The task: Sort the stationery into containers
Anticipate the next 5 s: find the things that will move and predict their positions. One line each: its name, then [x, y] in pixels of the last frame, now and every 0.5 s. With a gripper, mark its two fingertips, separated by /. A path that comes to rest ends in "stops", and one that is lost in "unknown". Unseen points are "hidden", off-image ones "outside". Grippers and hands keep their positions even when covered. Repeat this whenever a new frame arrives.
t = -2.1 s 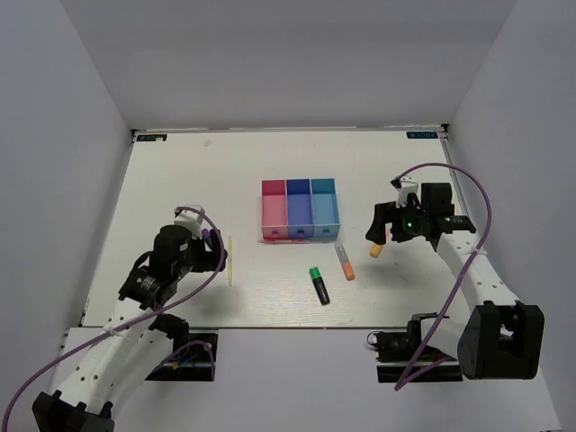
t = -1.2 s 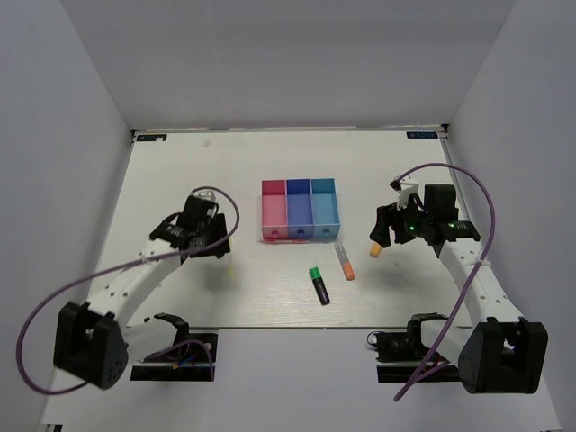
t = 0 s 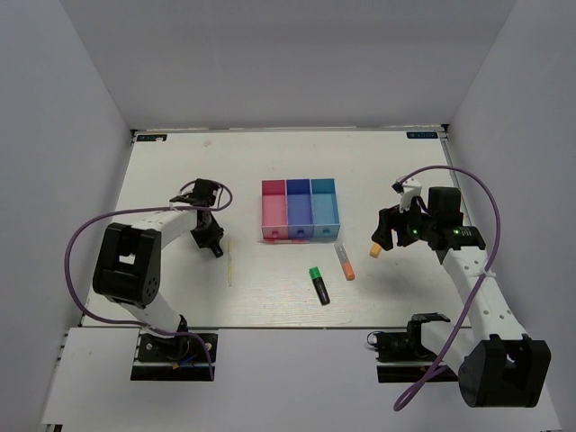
purple-capped black highlighter: [212, 243] [239, 216] [269, 193] [274, 204] [279, 211] [279, 211] [279, 211] [279, 211] hidden [279, 211] [281, 211]
green-capped black highlighter: [320, 285] [320, 285] [320, 285] [320, 285] [320, 285] [320, 285] [322, 282] [315, 268] [293, 239] [277, 206] [270, 211]
robot's left gripper: [209, 245]/[216, 241] [236, 210]/[244, 209] [266, 198]/[274, 198] [266, 197]/[280, 197] [256, 224]/[270, 225] [208, 273]/[233, 274] [197, 277]/[223, 278] [197, 277]/[223, 278] [202, 276]/[227, 275] [206, 273]/[229, 270] [211, 265]/[234, 263]
robot's right gripper: [373, 237]/[393, 228] [382, 235]/[382, 235] [372, 243]/[387, 236] [370, 248]/[385, 240] [356, 254]/[357, 253] [314, 284]/[328, 265] [311, 280]/[320, 269] [311, 277]/[315, 272] [271, 222]/[276, 216] [269, 196]/[275, 193] [270, 188]/[277, 185]

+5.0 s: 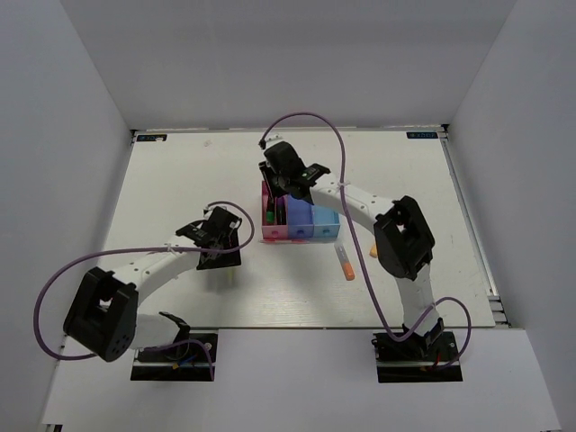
thin yellow pen: [229, 261] [229, 261] [228, 259] [260, 230] [299, 193] [305, 208] stops
thin pink pen: [284, 241] [284, 241] [284, 241] [284, 241] [284, 241] [284, 241] [284, 241] [284, 241] [284, 241] [285, 242] [292, 256]
robot's left gripper: [211, 265]/[234, 263] [221, 258]/[233, 257] [227, 257]/[228, 257] [269, 203]/[270, 203] [300, 190]/[301, 190] [298, 193]/[306, 193] [251, 228]/[251, 228] [237, 234]/[237, 234] [251, 226]/[251, 226] [257, 228]/[257, 228] [262, 243]/[262, 243]
robot's right gripper: [270, 188]/[277, 185] [310, 197]/[321, 193] [331, 215]/[345, 210] [356, 222]/[356, 222] [354, 221]/[369, 218] [357, 226]/[372, 222] [360, 225]/[369, 222] stops

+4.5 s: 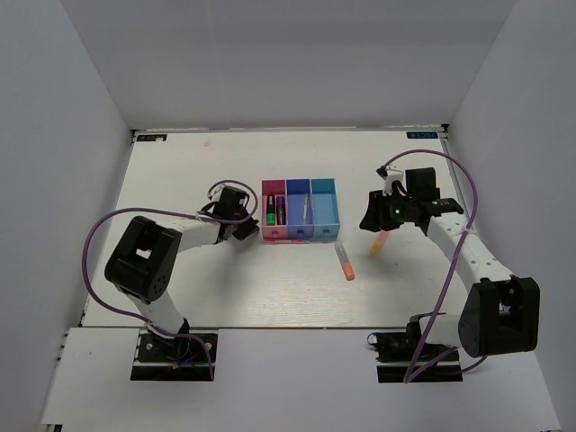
thin pink pen: [284, 241] [292, 255] [299, 269] [310, 283] [318, 292] [321, 294] hidden hidden hidden hidden hidden
robot's left gripper: [257, 228]/[257, 228] [261, 241]/[261, 241] [259, 271]/[263, 270] [268, 273]/[286, 279] [295, 286]/[310, 304] [305, 293]/[316, 308] [316, 298]/[316, 299] [302, 284]/[303, 285] [302, 209]/[303, 210] [300, 188]/[301, 188] [293, 192]/[298, 192]
robot's right gripper: [361, 225]/[369, 223] [361, 224]/[370, 223] [362, 223]/[370, 221] [362, 223]/[370, 221] [363, 223]/[372, 222] [365, 224]/[374, 222] [367, 222]/[376, 221] [368, 219]/[386, 218] stops

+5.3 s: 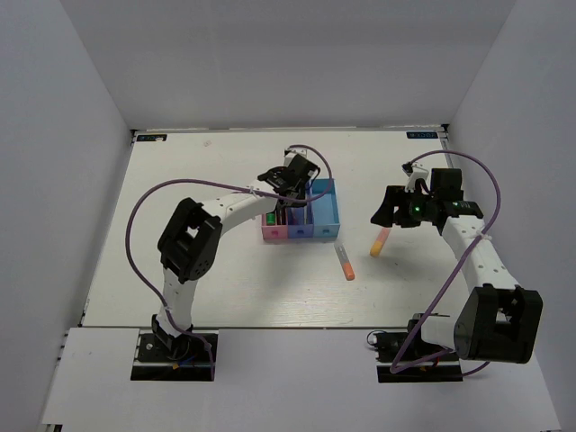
peach highlighter with yellow-orange cap: [380, 241] [380, 241] [380, 241] [379, 235] [356, 195] [322, 197] [317, 206] stops
grey highlighter with orange cap: [345, 261] [345, 261] [345, 261] [345, 261] [345, 261] [345, 261] [345, 261] [345, 261] [344, 259] [340, 251] [326, 228]
robot's left gripper: [290, 200]/[298, 200] [294, 223]/[320, 232] [249, 263]/[273, 270] [239, 277]/[262, 282] [240, 280]/[263, 286] [247, 280]/[270, 286] [247, 279]/[270, 285] [211, 257]/[238, 258] [196, 266]/[224, 264] stops
robot's right gripper: [372, 219]/[389, 219] [378, 229]/[394, 232] [374, 240]/[390, 243] [378, 242]/[384, 242] [354, 198]/[359, 197] [320, 198]/[324, 197] [325, 199]/[332, 197] [344, 257]/[357, 250] [338, 263]/[348, 257] [339, 260]/[344, 257] [323, 249]/[326, 245]

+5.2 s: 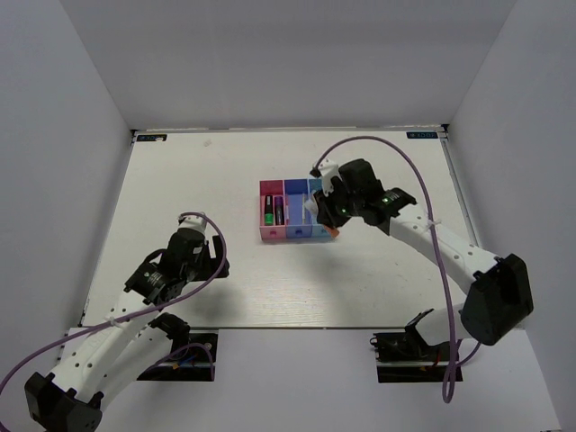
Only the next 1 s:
grey highlighter with orange cap: [321, 219] [323, 207] [326, 206]
robot's right gripper: [318, 219]/[322, 216] [310, 199]/[320, 194] [313, 202]/[335, 191]

